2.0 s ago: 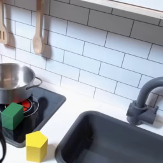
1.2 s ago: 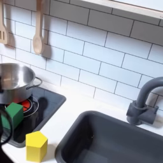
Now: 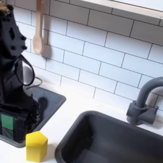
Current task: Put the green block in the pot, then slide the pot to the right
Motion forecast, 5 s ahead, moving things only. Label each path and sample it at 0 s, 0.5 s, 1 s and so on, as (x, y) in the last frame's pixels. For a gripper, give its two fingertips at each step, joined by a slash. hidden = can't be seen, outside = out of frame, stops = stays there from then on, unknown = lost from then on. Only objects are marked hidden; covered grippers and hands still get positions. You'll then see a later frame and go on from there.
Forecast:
black robot gripper: (19, 142)/(0, 133) (24, 124)/(0, 116) (23, 112)/(0, 105) (20, 107)/(0, 100) (21, 109)/(0, 102) (23, 114)/(0, 106) (23, 117)/(1, 109) (22, 124)/(0, 116) (21, 129)/(0, 121) (19, 129)/(2, 122) (18, 129)/(3, 123)

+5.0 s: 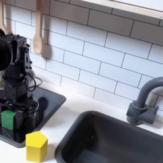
green block: (12, 116) (14, 105) (14, 83) (13, 70) (10, 62) (7, 62) (9, 67) (14, 80) (16, 82) (16, 83) (18, 87)
steel pot: (12, 83) (12, 83) (12, 83) (12, 83) (12, 83) (12, 83) (12, 83) (12, 83) (12, 83) (12, 84) (15, 89)
black robot gripper: (18, 129)/(3, 123) (20, 116)/(5, 111) (21, 94)/(5, 90) (20, 81)/(4, 76) (17, 72)/(2, 68) (14, 72)/(0, 68) (15, 73)/(0, 69) (18, 76)/(0, 70) (17, 84)/(0, 76) (19, 93)/(0, 85) (22, 98)/(1, 92)

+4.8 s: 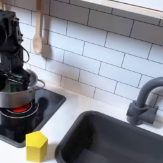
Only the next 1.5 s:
green block: (17, 85) (20, 90) (24, 96) (28, 101)
steel pot: (14, 87) (16, 91) (20, 97) (23, 102)
black robot gripper: (21, 96)/(0, 90) (24, 101)/(3, 95) (29, 107)/(7, 99) (33, 112)/(12, 103)

